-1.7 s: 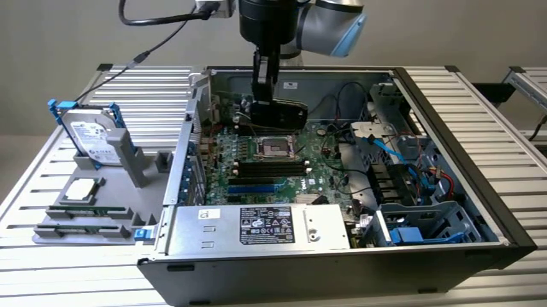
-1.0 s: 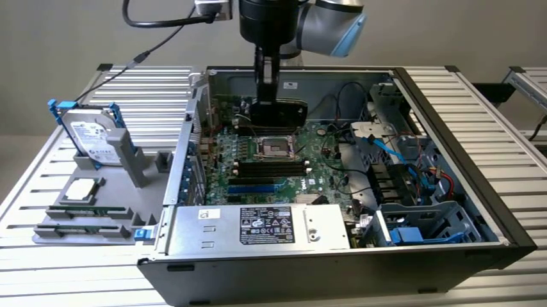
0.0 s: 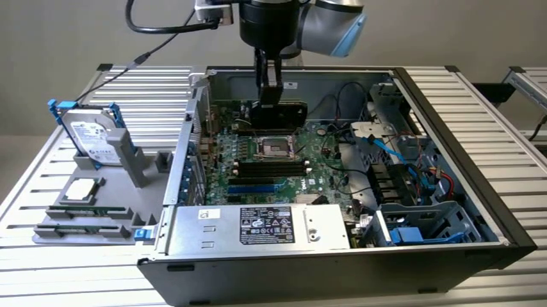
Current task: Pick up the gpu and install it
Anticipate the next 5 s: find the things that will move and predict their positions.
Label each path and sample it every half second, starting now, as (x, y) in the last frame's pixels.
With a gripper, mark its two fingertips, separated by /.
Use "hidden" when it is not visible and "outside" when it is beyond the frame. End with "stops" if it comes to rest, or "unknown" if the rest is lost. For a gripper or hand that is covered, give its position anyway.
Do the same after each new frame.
graphics card with black cooler: (261, 115) (261, 118) (261, 121) (260, 123) (260, 126) (260, 128) (259, 130) (258, 133) (256, 136) (254, 139) (252, 142)
gripper: (264, 109)/(266, 115) (265, 112)/(266, 119) (265, 116)/(266, 123) (265, 119)/(266, 126) (265, 121)/(266, 127) (265, 122)/(266, 129) (265, 124)/(266, 131) (264, 128)/(265, 135) (262, 131)/(263, 138) (258, 135)/(259, 142) (257, 137)/(258, 144)

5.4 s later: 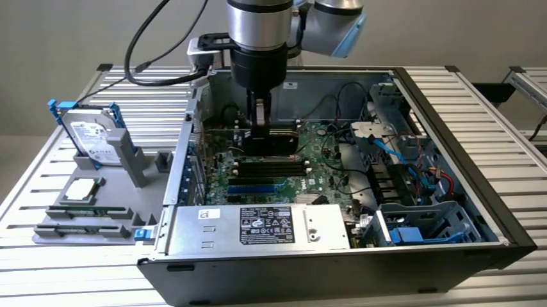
graphics card with black cooler: (252, 143) (253, 145) (253, 147) (254, 150) (254, 151) (254, 153) (254, 154) (254, 155) (255, 156) (256, 157) (258, 160)
gripper: (257, 138)/(258, 145) (258, 139)/(259, 147) (258, 141)/(259, 149) (258, 145)/(259, 152) (259, 147)/(259, 155) (258, 149)/(258, 157) (258, 149)/(258, 157) (259, 150)/(259, 157) (259, 151)/(259, 158) (260, 153)/(260, 160) (264, 156)/(264, 163)

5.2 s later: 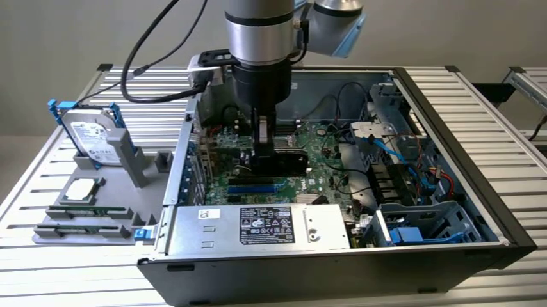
graphics card with black cooler: (259, 161) (258, 163) (258, 164) (257, 166) (256, 167) (254, 168) (253, 168) (252, 168) stops
gripper: (265, 156)/(265, 163) (264, 157)/(264, 164) (264, 159)/(264, 166) (263, 160)/(263, 167) (261, 161)/(262, 168) (260, 162)/(260, 169) (259, 162)/(259, 170) (258, 163)/(258, 170) stops

